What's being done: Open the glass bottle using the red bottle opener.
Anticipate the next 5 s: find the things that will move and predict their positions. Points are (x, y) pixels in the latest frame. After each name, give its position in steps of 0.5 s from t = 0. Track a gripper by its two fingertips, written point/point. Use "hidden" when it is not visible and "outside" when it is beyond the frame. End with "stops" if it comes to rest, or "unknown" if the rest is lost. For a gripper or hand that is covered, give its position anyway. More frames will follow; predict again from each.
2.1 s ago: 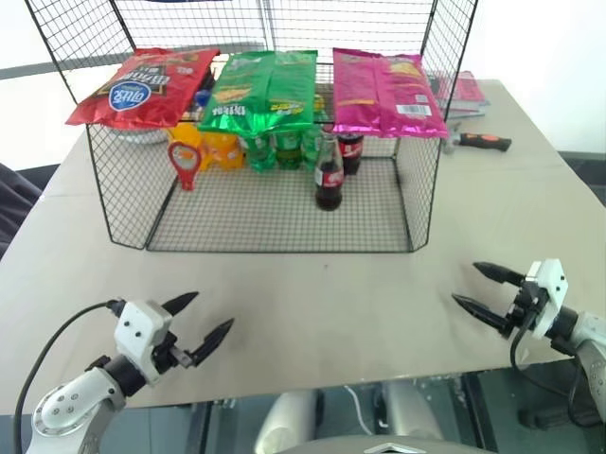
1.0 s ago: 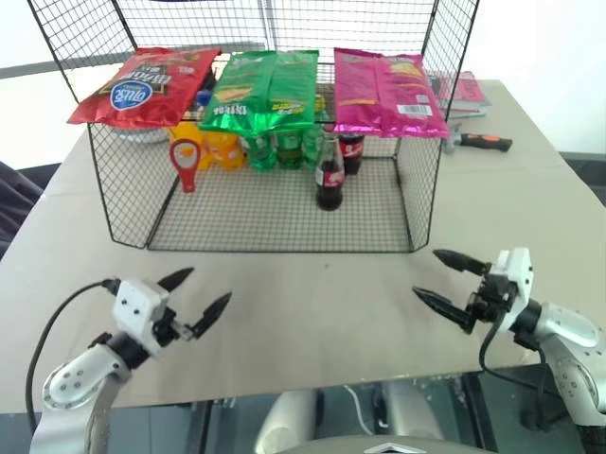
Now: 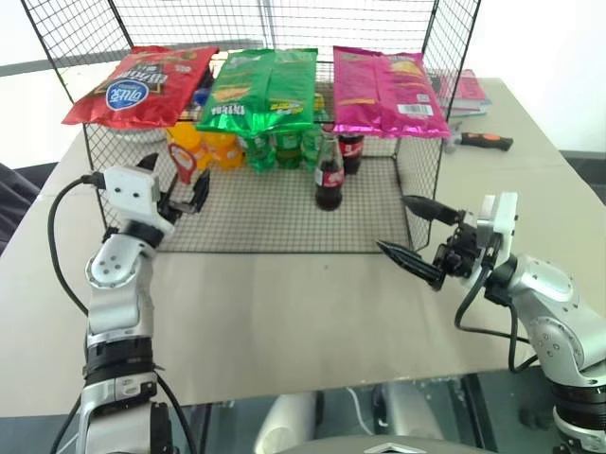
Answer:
red bottle opener: (183, 162) (181, 159) (178, 155) (178, 155) (179, 161) (189, 157) (216, 163) (263, 173) (283, 180) (303, 188) (317, 193)
left gripper: (157, 152)/(208, 169) (163, 152)/(200, 162) (172, 153)/(191, 154) (183, 152)/(195, 149) (191, 156)/(198, 154) (202, 152)/(208, 148) (228, 158)/(234, 155) (276, 169)/(283, 166) (300, 181)/(307, 179) (323, 192)/(330, 192) (334, 197)/(341, 196)
right gripper: (376, 241)/(401, 198) (375, 242)/(400, 199) (373, 244)/(398, 200) (370, 246)/(395, 202) (369, 247)/(393, 203) (366, 246)/(390, 205) (359, 243)/(383, 206) (341, 246)/(363, 216) (327, 242)/(343, 220) (313, 238)/(322, 225) (306, 236)/(311, 229)

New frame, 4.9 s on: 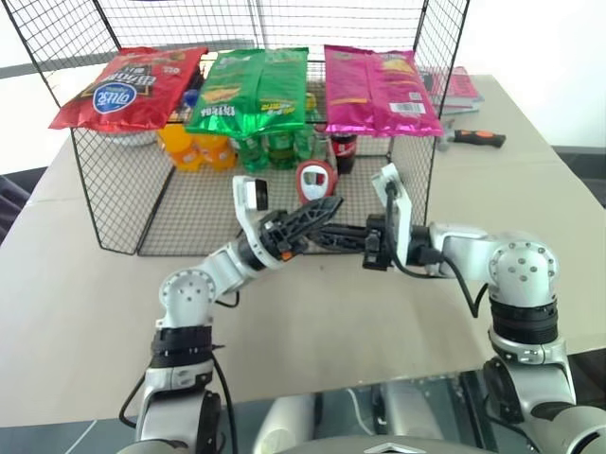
red bottle opener: (316, 192) (320, 195) (323, 197) (325, 194) (325, 191) (327, 191) (348, 190) (408, 183) (446, 148) (428, 171) (423, 175)
left gripper: (335, 199)/(343, 198) (330, 192)/(336, 191) (325, 186)/(330, 184) (327, 184)/(332, 182) (327, 180)/(333, 177) (326, 181)/(334, 178) (316, 181)/(328, 178) (303, 178)/(313, 181) (293, 162)/(318, 171) (302, 149)/(337, 172) (312, 145)/(348, 165)
right gripper: (305, 236)/(310, 228) (312, 239)/(319, 232) (315, 241)/(324, 234) (303, 246)/(315, 229) (296, 237)/(306, 231) (304, 235)/(312, 230) (326, 234)/(333, 229) (382, 216)/(389, 210) (419, 156)/(430, 149) (409, 174)/(421, 168) (403, 175)/(417, 171)

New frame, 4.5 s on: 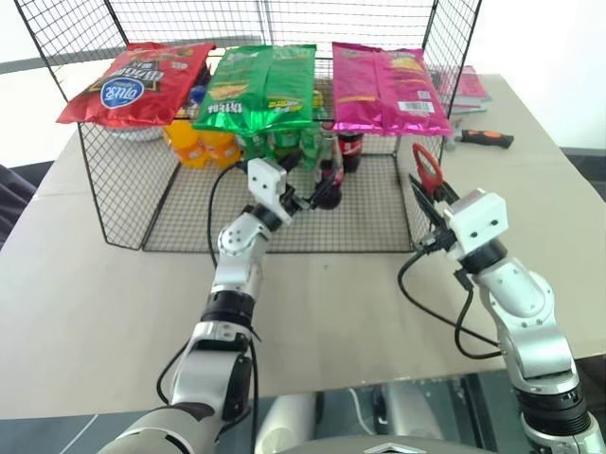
red bottle opener: (428, 171) (423, 175) (419, 178) (416, 176) (412, 170) (402, 166) (401, 166) (400, 166) (395, 167) (391, 168) (348, 196)
glass cola bottle: (329, 172) (329, 172) (329, 172) (326, 170) (295, 225) (293, 241) (293, 240) (297, 238) (298, 242) (299, 245) (316, 248)
red metal bottle cap: (328, 125) (328, 125) (328, 125) (323, 124) (284, 184) (283, 205) (285, 204) (291, 199) (292, 203) (294, 206) (314, 209)
left gripper: (302, 149)/(337, 172) (312, 145)/(348, 165) (322, 140)/(360, 158) (320, 141)/(356, 158) (307, 198)/(329, 222) (301, 213)/(327, 236) (288, 204)/(331, 235) (294, 191)/(330, 220) (302, 199)/(331, 225) (311, 207)/(331, 230) (330, 210)/(349, 236)
right gripper: (409, 174)/(421, 168) (403, 175)/(417, 171) (398, 177)/(412, 173) (397, 177)/(410, 171) (395, 173)/(407, 167) (387, 170)/(399, 164) (385, 170)/(397, 163) (383, 170)/(396, 163) (379, 171)/(392, 164) (375, 172)/(387, 166) (347, 196)/(352, 186)

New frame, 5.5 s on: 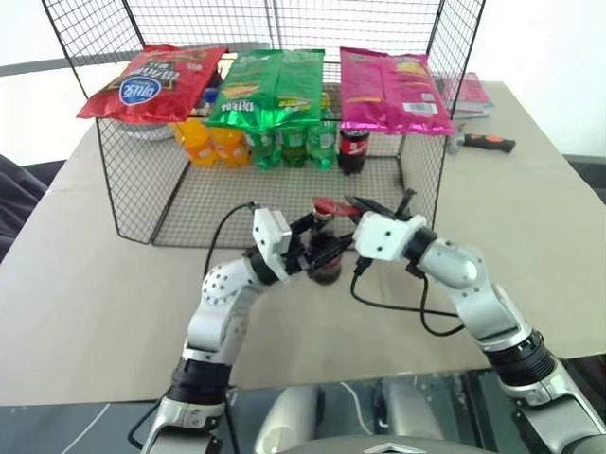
red bottle opener: (336, 207) (336, 204) (336, 202) (336, 201) (341, 196) (346, 190) (359, 171) (358, 165) (371, 161) (369, 179) (370, 185)
glass cola bottle: (325, 245) (325, 243) (325, 242) (325, 241) (328, 240) (332, 239) (335, 237) (335, 237) (333, 237) stops
red metal bottle cap: (323, 205) (323, 204) (323, 203) (323, 202) (327, 201) (333, 198) (331, 210) hidden hidden hidden (306, 214)
left gripper: (334, 208)/(356, 234) (333, 205)/(356, 229) (334, 204)/(357, 227) (334, 202)/(358, 225) (337, 202)/(361, 225) (340, 202)/(366, 224) (341, 201)/(369, 223) (340, 201)/(367, 222) (345, 199)/(365, 221) (333, 202)/(366, 233) (324, 205)/(363, 239)
right gripper: (341, 207)/(345, 197) (340, 206)/(345, 196) (341, 199)/(346, 190) (345, 185)/(349, 178) (349, 175)/(353, 167) (354, 164)/(359, 156) (373, 137)/(378, 129) (371, 129)/(376, 120) (381, 140)/(387, 132) (373, 167)/(379, 159) (370, 178)/(377, 170)

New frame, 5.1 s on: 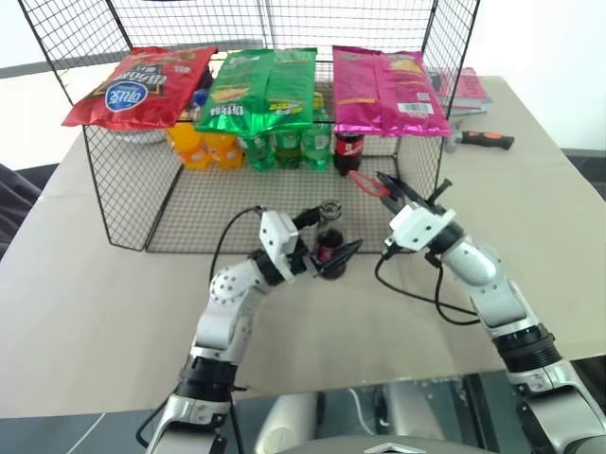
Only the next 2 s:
red bottle opener: (370, 185) (381, 196) (389, 216) (380, 259) (381, 271)
left gripper: (323, 206)/(363, 240) (317, 215)/(353, 251) (307, 235)/(338, 271) (278, 274)/(307, 309) (236, 303)/(268, 333)
right gripper: (370, 180)/(377, 171) (374, 198)/(384, 190) (375, 232)/(389, 220) (368, 299)/(393, 272) (420, 325)/(440, 290)

